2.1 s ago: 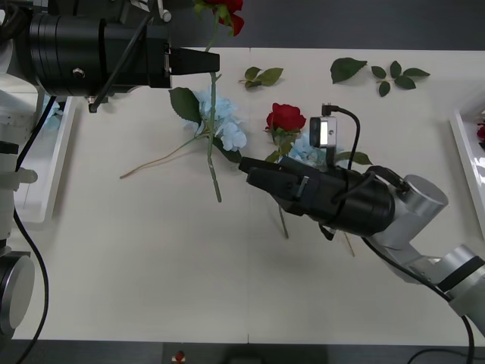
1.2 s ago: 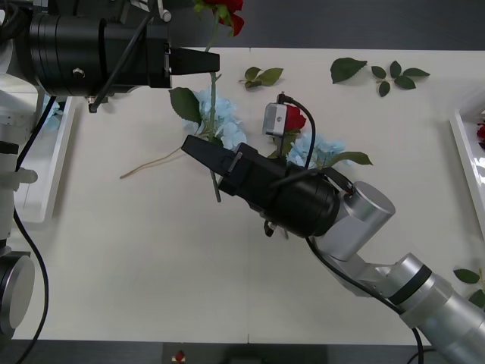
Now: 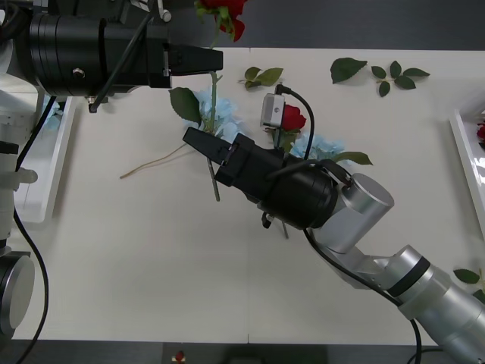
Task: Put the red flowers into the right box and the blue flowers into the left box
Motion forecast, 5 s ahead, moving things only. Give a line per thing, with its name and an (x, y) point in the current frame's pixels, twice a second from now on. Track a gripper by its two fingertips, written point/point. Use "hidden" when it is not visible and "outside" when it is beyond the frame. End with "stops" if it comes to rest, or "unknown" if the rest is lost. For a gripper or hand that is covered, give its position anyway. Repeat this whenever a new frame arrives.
red rose: (218, 80) (259, 64) (345, 76) (440, 76) (476, 59) hidden hidden hidden hidden hidden hidden
blue hydrangea: (196, 130) (196, 130) (196, 130) (196, 130) (196, 130) (196, 130) (196, 130) (196, 131) (197, 130) (195, 117) (142, 70)
robot's left gripper: (220, 59)/(215, 63) (221, 57)/(214, 63) (184, 69)/(171, 68) (155, 111)/(128, 95) (182, 158)/(156, 134) (205, 142)/(176, 125) (195, 158)/(167, 138) (197, 163)/(172, 145) (183, 154)/(182, 153) (184, 143)/(184, 143) (138, 95)/(137, 95)
robot's right gripper: (184, 129)/(185, 129) (240, 117)/(241, 117) (355, 135)/(356, 135) (468, 137)/(468, 137) outside outside outside outside outside (483, 152)/outside (400, 169)/(442, 153)

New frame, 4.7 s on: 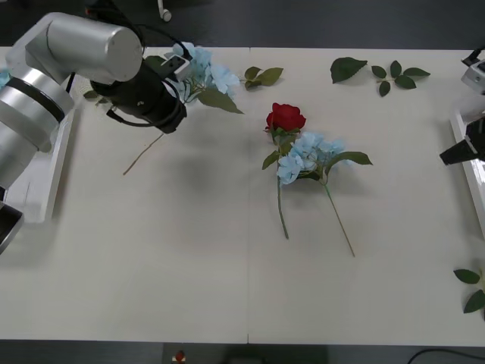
blue hydrangea: (189, 97) (111, 52) (11, 42) (4, 95) (5, 106) (4, 108) (4, 108) (4, 108) (4, 108) (4, 108) hidden
blue hydrangea: (322, 178) (322, 178) (322, 178) (322, 178) (322, 178) (322, 178) (333, 162) (351, 139) (348, 100) (279, 55) (252, 38)
robot's left gripper: (175, 122)/(174, 122) (94, 78)/(93, 78) outside outside outside outside outside outside (9, 109)/outside (71, 128)/(80, 111) (130, 128)/(145, 109)
robot's right gripper: (449, 157)/outside (371, 172)/(415, 160) (322, 201)/(363, 186) (310, 185)/(347, 177) (304, 194)/(338, 184) (305, 198)/(330, 189) (316, 195)/(316, 195) (351, 156)/(352, 156) (344, 123)/(344, 123) (274, 79)/(274, 79) (236, 55)/(236, 55)

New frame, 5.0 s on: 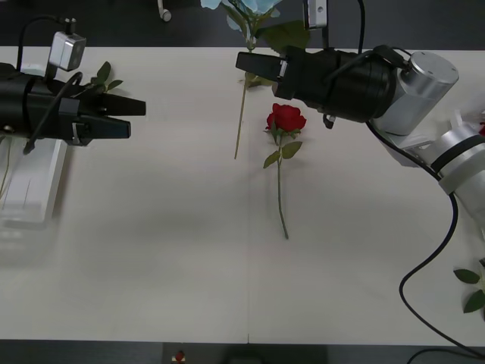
blue hydrangea: (252, 38) (241, 36) (241, 35) (242, 35) (241, 36) (203, 35) (109, 30) (26, 27) (2, 30) hidden (17, 105)
robot's left gripper: (130, 128)/(145, 109) (192, 136)/(199, 119) (227, 142)/(229, 129) (229, 136)/(229, 135) (230, 135)/(230, 135) (222, 127)/(223, 127) (128, 97)/(128, 97) outside outside outside outside
robot's right gripper: (236, 55)/(236, 55) (220, 53)/(220, 53) (220, 52)/(220, 52) (220, 51)/(220, 51) (220, 51)/(221, 51) (215, 66)/(223, 63) (247, 68)/(254, 63) (277, 84)/(294, 85) (294, 107)/(327, 113) (297, 109)/(339, 125) (275, 128)/(314, 138)

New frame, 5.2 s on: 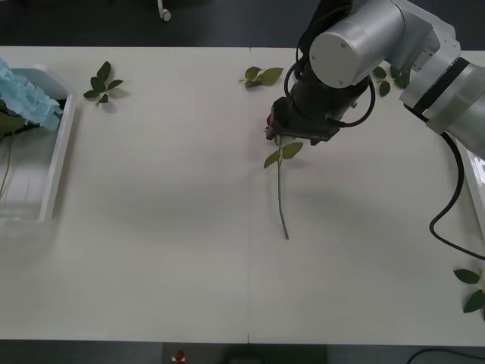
blue hydrangea: (17, 105) (18, 111) (18, 116) (18, 121) (18, 123) stops
red rose: (283, 158) (283, 158) (283, 158) (283, 158) (283, 158) (283, 158) (279, 158) (325, 136) (455, 83) hidden hidden
robot's left gripper: outside outside outside outside outside (71, 145)/(85, 109) (112, 150)/(120, 113) stops
robot's right gripper: (270, 135)/(308, 140) (269, 149)/(306, 149) (262, 171)/(297, 168) (261, 173)/(292, 171) (264, 171)/(287, 169) (271, 174)/(281, 173) (278, 177)/(278, 177) (324, 157)/(325, 157) (455, 115)/(456, 115) outside outside

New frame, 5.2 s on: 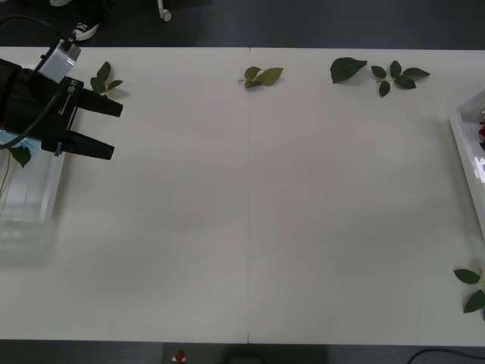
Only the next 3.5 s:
blue hydrangea: (18, 125) (18, 127) (20, 151) (19, 169) stops
robot's right gripper: outside outside outside outside (428, 142)/(432, 118) (333, 133)/(330, 101) (291, 138)/(287, 99) (270, 140)/(267, 105)

